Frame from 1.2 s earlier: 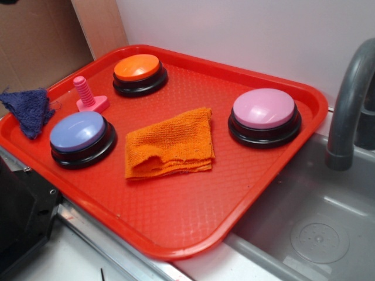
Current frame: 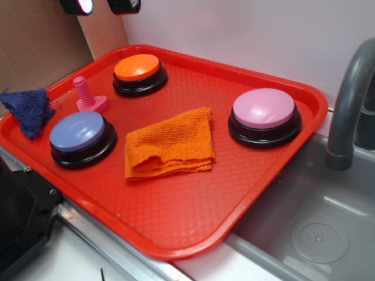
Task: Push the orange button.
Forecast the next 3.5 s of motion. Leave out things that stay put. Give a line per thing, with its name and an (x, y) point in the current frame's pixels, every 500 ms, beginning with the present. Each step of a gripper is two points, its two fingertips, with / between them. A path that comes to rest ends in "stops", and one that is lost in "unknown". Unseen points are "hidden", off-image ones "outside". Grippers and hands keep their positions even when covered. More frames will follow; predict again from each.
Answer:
robot's right gripper: (88, 15)/(126, 14) (105, 42)/(140, 42) (110, 60)/(143, 62) (115, 70)/(147, 72) (114, 66)/(146, 70) (105, 65)/(137, 70) (99, 51)/(132, 56) (94, 40)/(127, 45)

